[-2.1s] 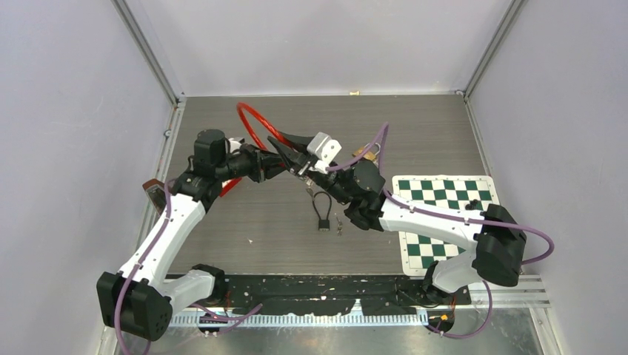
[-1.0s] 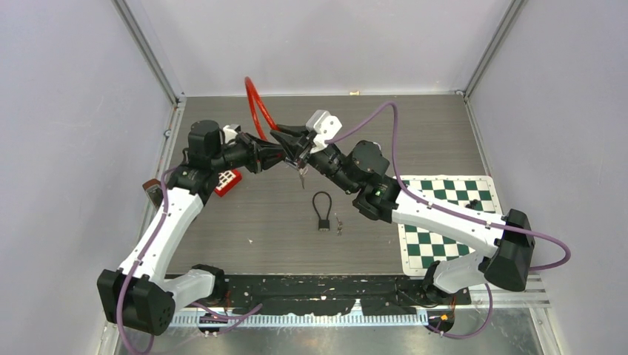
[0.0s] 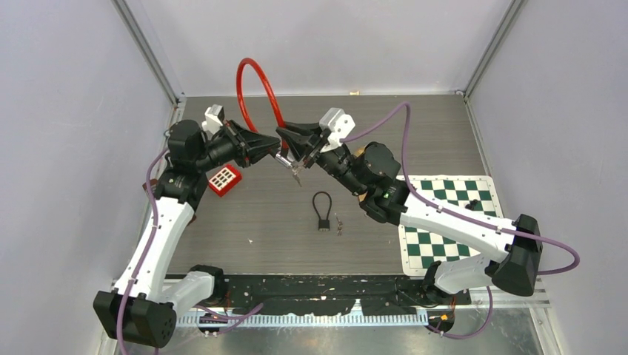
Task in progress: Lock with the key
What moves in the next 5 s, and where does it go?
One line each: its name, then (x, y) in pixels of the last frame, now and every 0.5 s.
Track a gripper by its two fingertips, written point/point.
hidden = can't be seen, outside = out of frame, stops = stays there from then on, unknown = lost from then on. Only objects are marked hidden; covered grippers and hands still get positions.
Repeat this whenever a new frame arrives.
red cable lock with keys: (264, 113) (269, 105) (275, 98) (275, 96) (274, 94) (276, 89) (282, 89) (285, 91) stops
robot's left gripper: (279, 142)/(279, 140) (280, 136)/(280, 134) (279, 127)/(279, 125) (276, 119)/(276, 118) (273, 114)/(273, 114) (275, 117)/(274, 117) (276, 125)/(276, 126) (275, 121)/(275, 122) (278, 125)/(278, 126) stops
robot's right gripper: (278, 129)/(282, 124) (275, 137)/(289, 122) (278, 139)/(297, 119) (281, 140)/(303, 118) (287, 139)/(312, 116) (301, 137)/(325, 117) (304, 108)/(322, 103) (293, 111)/(295, 111) (300, 106)/(302, 107) (302, 101)/(304, 101) (290, 109)/(292, 109)

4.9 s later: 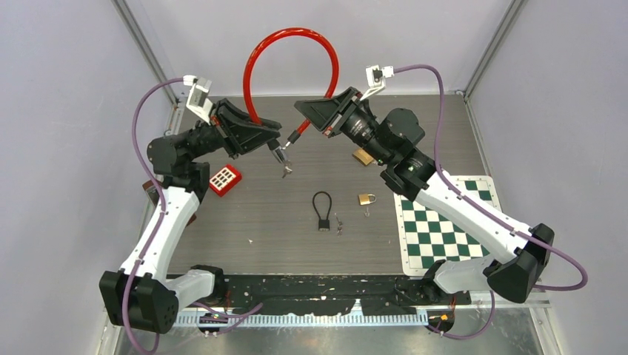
red cable lock with keys: (287, 91) (285, 92) (292, 102) (293, 106) (302, 97) (318, 93) (315, 87) (317, 81) (316, 81) (311, 72) (308, 58)
robot's left gripper: (280, 129)/(280, 130) (278, 131)/(278, 133) (281, 148)/(280, 150) (283, 148)/(282, 155) (271, 128)/(278, 144) (275, 125)/(283, 136) (287, 131)/(294, 138) (290, 132)/(296, 136) (293, 128)/(299, 132) (300, 122)/(301, 125) (294, 112)/(290, 117)
robot's right gripper: (296, 104)/(298, 104) (293, 106)/(295, 106) (306, 103)/(308, 102) (298, 113)/(300, 111) (343, 74)/(347, 73) (346, 70)/(350, 68) (347, 63)/(352, 61) (348, 61)/(352, 60) (346, 62)/(350, 61) (342, 70)/(346, 68) (342, 65)/(344, 63)

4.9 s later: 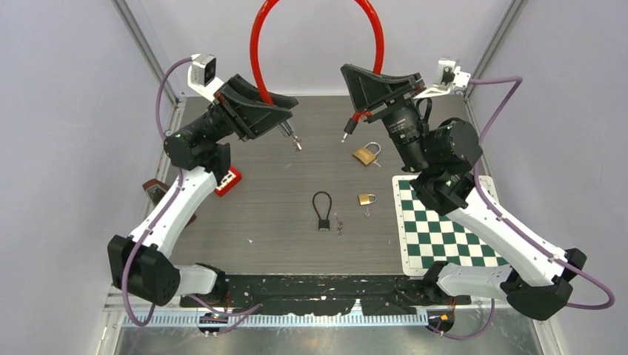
red cable lock with keys: (313, 55) (291, 70) (292, 74) (303, 71) (315, 67) (326, 64) (328, 62) (326, 60) (322, 60) (310, 55) (298, 49)
robot's left gripper: (295, 105)/(292, 110) (290, 129)/(286, 136) (293, 129)/(292, 135) (286, 117)/(293, 124) (292, 123)/(301, 127) (288, 121)/(300, 124) (297, 111)/(313, 115) (304, 109)/(308, 110) (308, 105)/(311, 105) (293, 92)/(289, 95) (290, 109)/(285, 114)
robot's right gripper: (344, 66)/(347, 65) (316, 71)/(318, 68) (321, 64)/(325, 61) (356, 50)/(361, 49) (347, 61)/(352, 60) (348, 58)/(354, 57) (354, 51)/(359, 51) (352, 53)/(357, 52) (348, 62)/(354, 62) (349, 61)/(353, 60) (334, 52)/(338, 50)

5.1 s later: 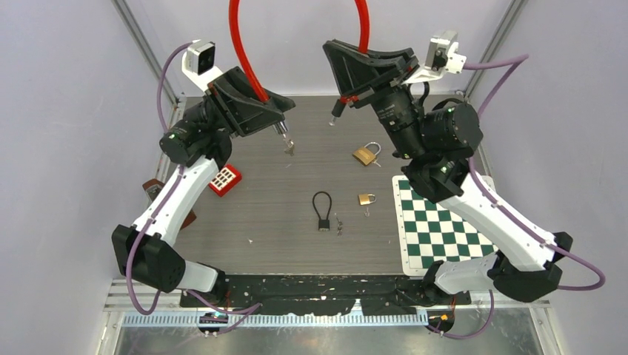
red cable lock with keys: (295, 48) (290, 53) (303, 92) (295, 146) (298, 141) (298, 138) (300, 135) (309, 115) (319, 89) (323, 82) (328, 77)
robot's left gripper: (290, 107)/(285, 112) (287, 108)/(286, 113) (267, 118)/(270, 125) (264, 119)/(267, 126) (261, 117)/(265, 124) (262, 114)/(265, 120) (263, 111)/(267, 118) (268, 113)/(271, 118) (285, 133)/(287, 135) (290, 119)/(289, 120) (290, 114)/(288, 116)
robot's right gripper: (326, 43)/(330, 41) (326, 53)/(330, 51) (326, 118)/(348, 100) (328, 138)/(346, 116) (324, 172)/(337, 158) (325, 168)/(335, 159) (316, 171)/(324, 164) (323, 151)/(326, 150) (337, 96)/(340, 95) (327, 93)/(329, 94) (336, 82)/(337, 84)

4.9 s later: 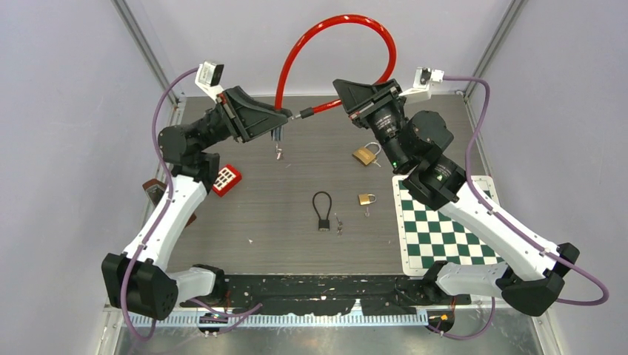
red cable lock with keys: (329, 77) (327, 78) (323, 78) (324, 78) (325, 79) (324, 79) (322, 77) (323, 77) (324, 77) (321, 78) (315, 84)
robot's right gripper: (336, 82)/(338, 84) (333, 83)/(334, 86) (322, 89)/(323, 91) (323, 89)/(324, 91) (329, 89)/(330, 92) (329, 88)/(330, 91) (320, 89)/(321, 91) (324, 86)/(325, 88) (322, 87)/(323, 90) (318, 87)/(318, 90) (309, 93)/(309, 96)

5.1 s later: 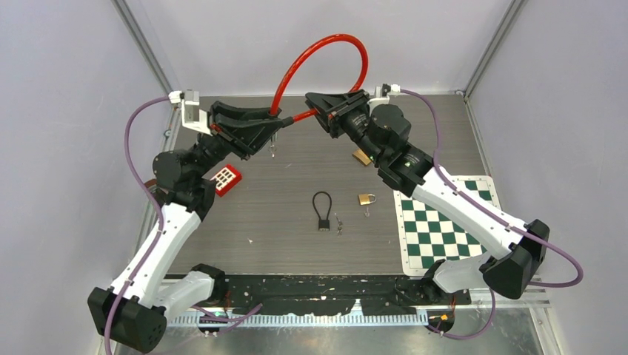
red cable lock with keys: (314, 86) (311, 87) (309, 86) (306, 88) (295, 128) (279, 167) (278, 181) (279, 188) (280, 192) stops
robot's left gripper: (281, 113)/(283, 118) (270, 113)/(274, 116) (277, 111)/(281, 115) (278, 110)/(282, 114) (275, 141)/(280, 143) (264, 170)/(270, 171) (261, 184)/(267, 185) (257, 188)/(263, 188) (257, 192)/(263, 192) (255, 193)/(261, 193) (258, 188)/(264, 189)
robot's right gripper: (306, 97)/(307, 100) (304, 100)/(304, 103) (299, 97)/(299, 100) (297, 97)/(298, 100) (282, 154)/(282, 158) (260, 193)/(260, 197) (262, 207)/(263, 210) (263, 210)/(264, 217) (267, 212)/(268, 221) (264, 200)/(265, 216) (299, 170)/(302, 182)

